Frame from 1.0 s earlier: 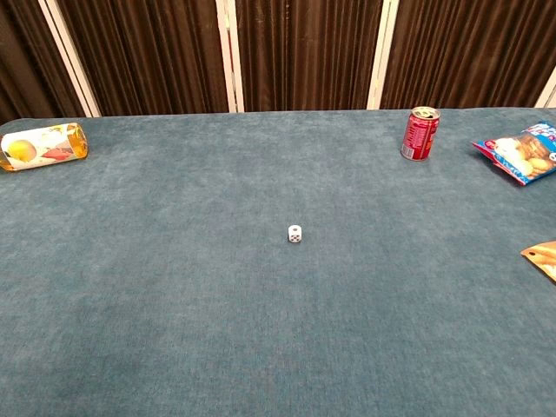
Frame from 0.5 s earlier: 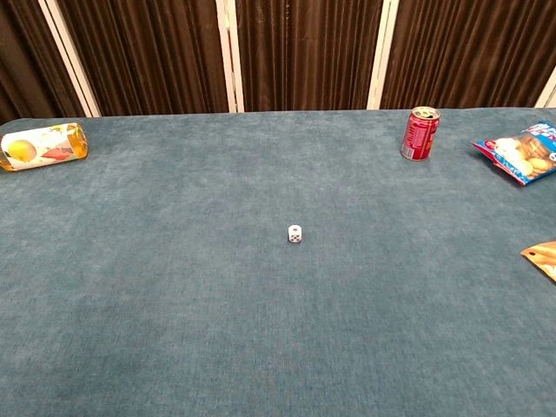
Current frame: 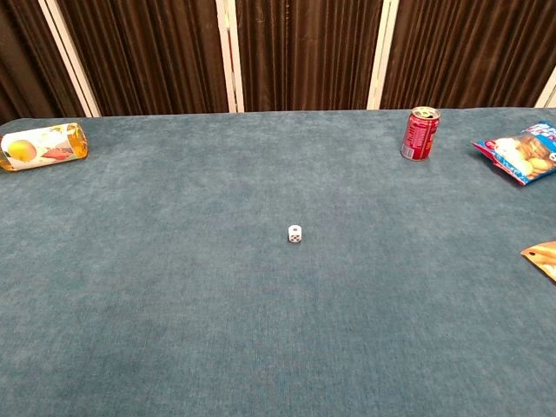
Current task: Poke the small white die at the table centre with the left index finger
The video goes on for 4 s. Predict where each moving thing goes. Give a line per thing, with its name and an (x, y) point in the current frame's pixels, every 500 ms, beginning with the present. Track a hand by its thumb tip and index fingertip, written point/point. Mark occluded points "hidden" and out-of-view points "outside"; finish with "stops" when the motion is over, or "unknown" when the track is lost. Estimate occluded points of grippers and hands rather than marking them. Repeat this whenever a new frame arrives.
left robot hand: outside (43, 208)/(103, 119) (115, 220)/(171, 151) (213, 246)/(261, 194) (253, 262)/(294, 216) (261, 278)/(301, 229) (260, 289)/(303, 238) (233, 260)/(281, 201) (195, 203)/(248, 131)

